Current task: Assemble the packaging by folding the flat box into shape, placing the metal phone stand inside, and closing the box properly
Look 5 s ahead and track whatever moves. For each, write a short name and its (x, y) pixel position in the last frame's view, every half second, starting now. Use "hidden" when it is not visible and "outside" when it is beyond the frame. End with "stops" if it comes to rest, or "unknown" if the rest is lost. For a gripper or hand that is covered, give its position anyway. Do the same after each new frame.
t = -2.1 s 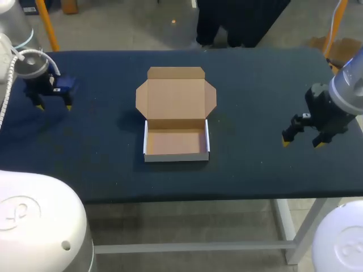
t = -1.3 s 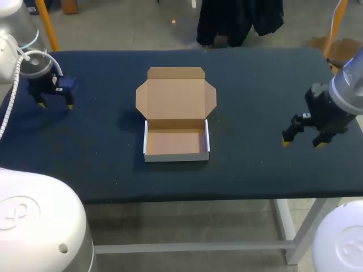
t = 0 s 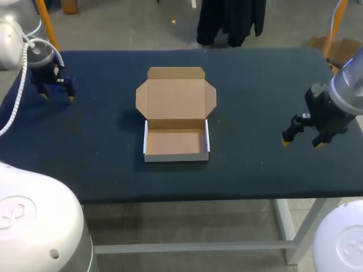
robot's left gripper: (59, 95) (60, 94) (61, 91) (63, 89) (65, 86) (65, 85) (65, 84) (66, 83) (66, 81) (60, 80) (58, 84)

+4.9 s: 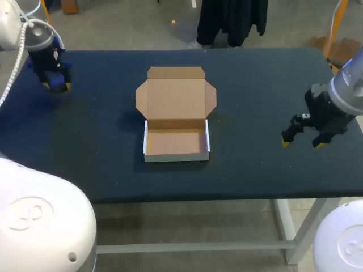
dark metal phone stand: (57, 83) (61, 90) (68, 98) (75, 101) (81, 103) (87, 105) (101, 110) (120, 119) (138, 125) (156, 128) (170, 130)
robot's left gripper: (58, 84) (61, 90) (69, 99) (76, 103) (84, 104) (89, 104) (102, 109) (122, 118) (141, 123) (161, 126) (171, 126)
robot's right gripper: (302, 143) (294, 141) (284, 145) (279, 148) stops

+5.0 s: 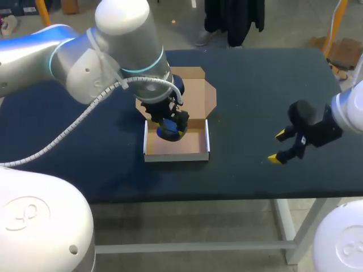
dark metal phone stand: (170, 130) (176, 134) (176, 138) (175, 141) (175, 141) (175, 140) (175, 140) (175, 140) (175, 140) (175, 140) (177, 143)
robot's left gripper: (171, 126) (178, 132) (176, 136) (175, 137) (175, 137) (174, 136) (176, 136) (175, 134) (175, 135) (174, 141) (176, 151)

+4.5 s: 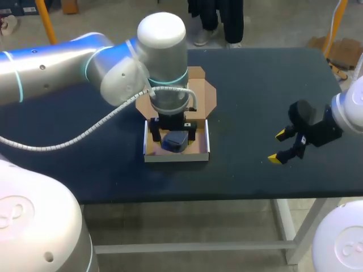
dark metal phone stand: (175, 140) (177, 143) (178, 147) (178, 154) (178, 158) stops
cardboard box with hinged lid: (176, 115) (177, 118) (177, 121) (178, 129) (179, 132) stops
robot's left gripper: (174, 141) (176, 151) (179, 160) (180, 172) (179, 171) (181, 156) (163, 139) (140, 120) (135, 118) (128, 113) (123, 107)

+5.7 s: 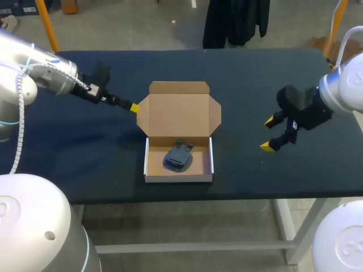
robot's left gripper: (129, 106) (137, 110) (145, 112) (148, 114) (150, 113) (152, 112) (152, 113) (151, 114) (151, 114) (149, 117) (150, 122)
robot's right gripper: (268, 134) (264, 123) (259, 113) (252, 106) (248, 102) (247, 102) (246, 102) (245, 101) (241, 97) (234, 94) (231, 94)

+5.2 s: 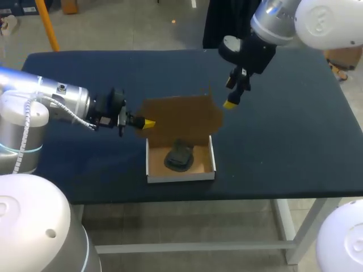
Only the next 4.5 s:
robot's right gripper: (230, 94) (228, 93) (228, 93) (218, 82) (202, 74) (186, 80) (180, 88) (179, 94) (180, 99) (179, 101)

